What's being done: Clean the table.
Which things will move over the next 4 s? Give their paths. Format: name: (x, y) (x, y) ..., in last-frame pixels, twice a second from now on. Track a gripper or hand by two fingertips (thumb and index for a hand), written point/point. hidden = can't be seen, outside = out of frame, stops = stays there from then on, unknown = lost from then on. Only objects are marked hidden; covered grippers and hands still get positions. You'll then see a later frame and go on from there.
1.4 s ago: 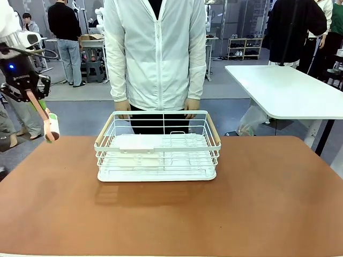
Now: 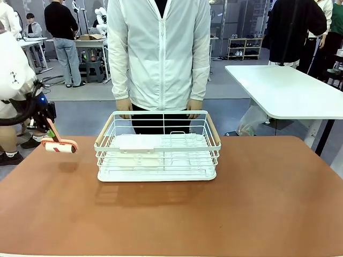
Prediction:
pink lint roller: (57, 141) (58, 153) (58, 155) (58, 159) (56, 167) stops
hand on the left: (131, 115)/(130, 120) (134, 114)/(131, 120) (135, 114)/(132, 120) (137, 114)/(134, 120) (141, 114)/(138, 120) (149, 114)/(145, 120) (151, 114)/(148, 120) stops
hand on the right: (188, 114)/(189, 119) (189, 114)/(190, 119) (189, 114)/(190, 119) (190, 115)/(191, 120) (194, 116)/(196, 120) (202, 115)/(204, 121) stops
robot's left gripper: (54, 130)/(51, 134) (54, 143)/(52, 147) (56, 141)/(48, 153) (48, 143)/(36, 160) (41, 139)/(24, 158) stops

